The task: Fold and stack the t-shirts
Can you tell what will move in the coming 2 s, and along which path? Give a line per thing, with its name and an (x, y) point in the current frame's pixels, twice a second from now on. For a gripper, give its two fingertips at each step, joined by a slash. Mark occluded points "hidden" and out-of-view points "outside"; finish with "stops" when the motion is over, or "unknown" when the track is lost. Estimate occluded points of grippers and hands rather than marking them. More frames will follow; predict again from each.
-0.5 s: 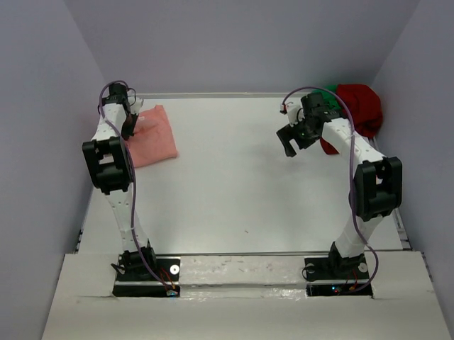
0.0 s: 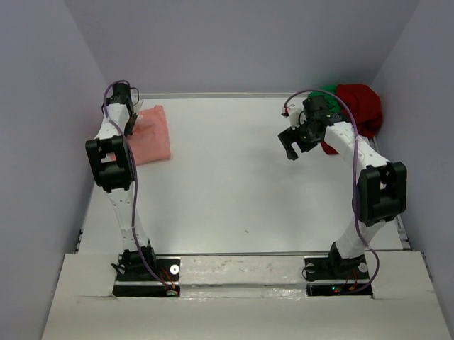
robot's left gripper: (121, 138)/(121, 138) (117, 134)/(117, 134) (115, 130)/(123, 135) (102, 110)/(118, 120) (102, 96)/(129, 104)

